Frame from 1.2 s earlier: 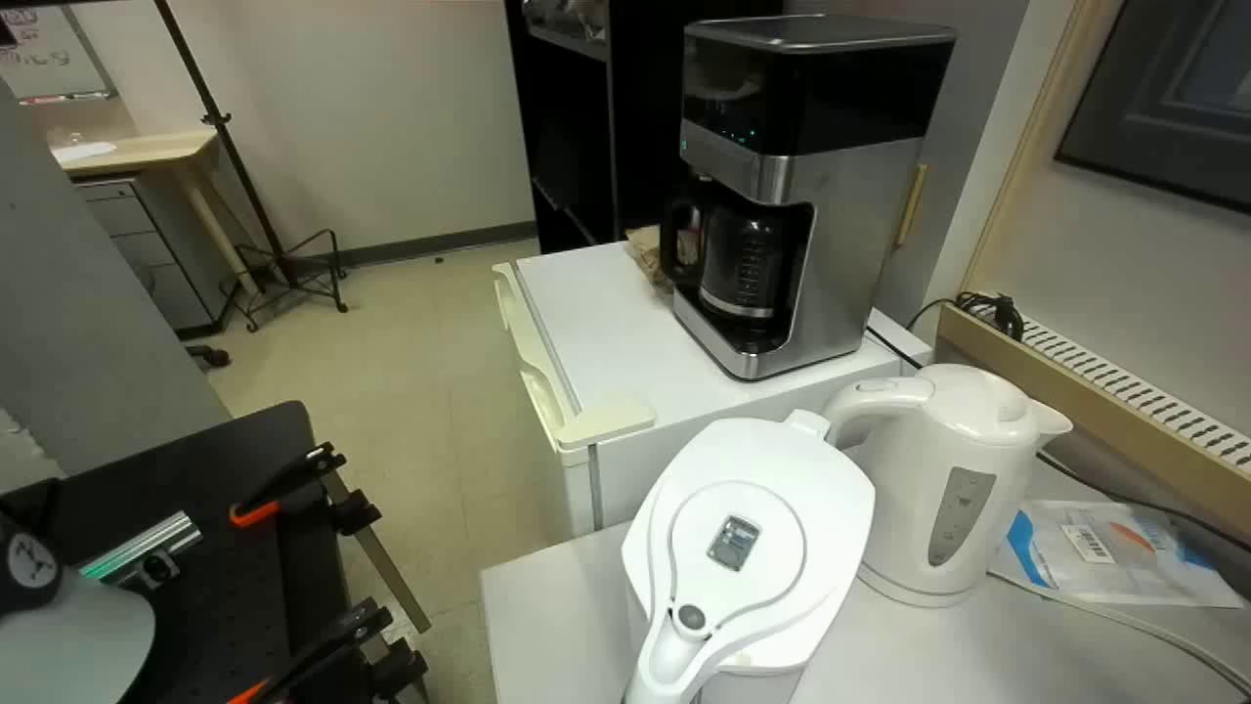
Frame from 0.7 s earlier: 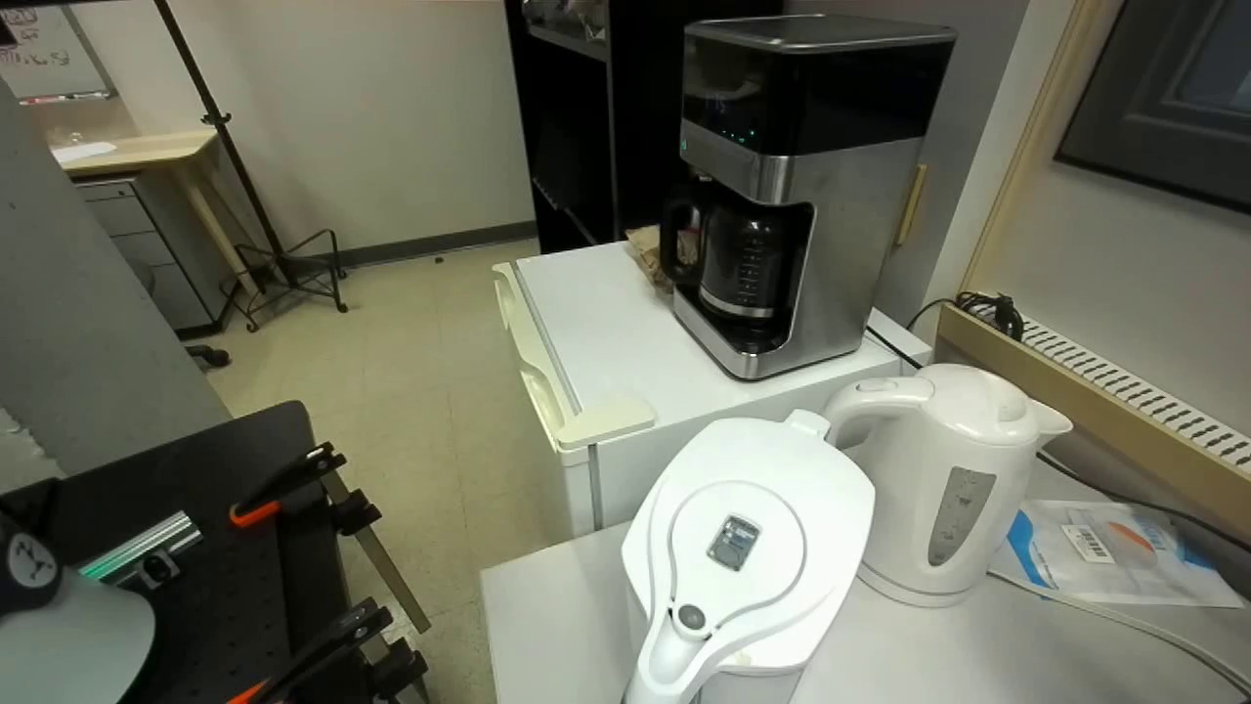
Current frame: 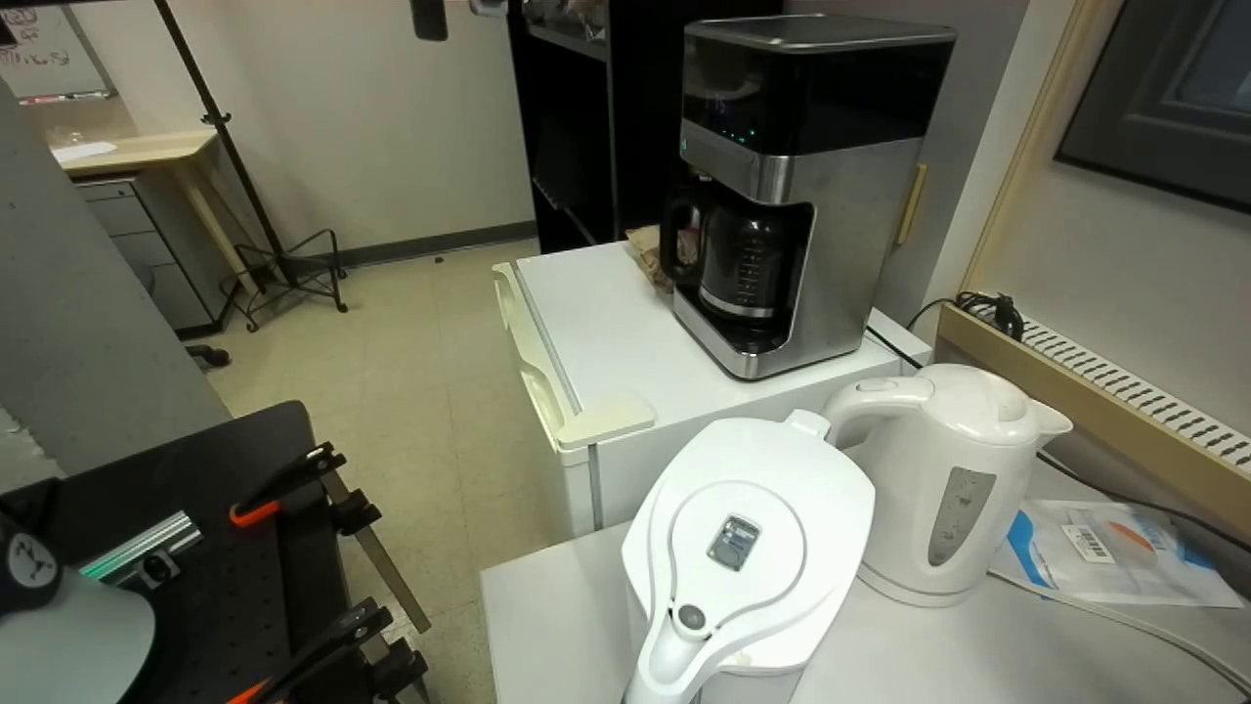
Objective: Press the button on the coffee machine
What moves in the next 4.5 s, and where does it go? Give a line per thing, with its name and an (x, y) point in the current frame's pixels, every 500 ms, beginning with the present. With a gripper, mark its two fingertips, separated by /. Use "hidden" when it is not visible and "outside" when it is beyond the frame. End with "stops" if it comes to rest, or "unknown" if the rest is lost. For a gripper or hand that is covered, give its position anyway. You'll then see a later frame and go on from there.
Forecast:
gripper: (492, 15)/(441, 43) (573, 103)/(542, 109) (636, 121)/(635, 121) (683, 148)/(682, 148) (712, 147)/(711, 147) (730, 155)/(729, 155) (730, 164)/(729, 164) (728, 168)/(727, 168) (703, 170)/(702, 170) (654, 167)/(653, 167)

